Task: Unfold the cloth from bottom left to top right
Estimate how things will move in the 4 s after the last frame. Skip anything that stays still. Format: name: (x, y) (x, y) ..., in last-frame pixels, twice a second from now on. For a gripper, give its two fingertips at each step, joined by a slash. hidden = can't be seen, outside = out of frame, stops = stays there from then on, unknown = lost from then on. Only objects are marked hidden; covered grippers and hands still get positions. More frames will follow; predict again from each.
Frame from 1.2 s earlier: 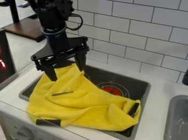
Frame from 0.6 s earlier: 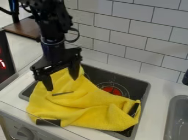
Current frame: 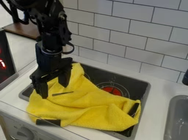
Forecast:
yellow cloth: (79, 102) (79, 102) (79, 103) (78, 103) (79, 103) (81, 100) (85, 98) (87, 97) (88, 97)
black robot gripper: (45, 98)/(65, 87) (43, 104)/(61, 94) (46, 104)/(57, 97) (50, 102)/(53, 100) (54, 97)/(57, 95) (76, 76)/(79, 74) (100, 69)/(103, 67) (114, 69)/(116, 68) (118, 74)/(121, 72)

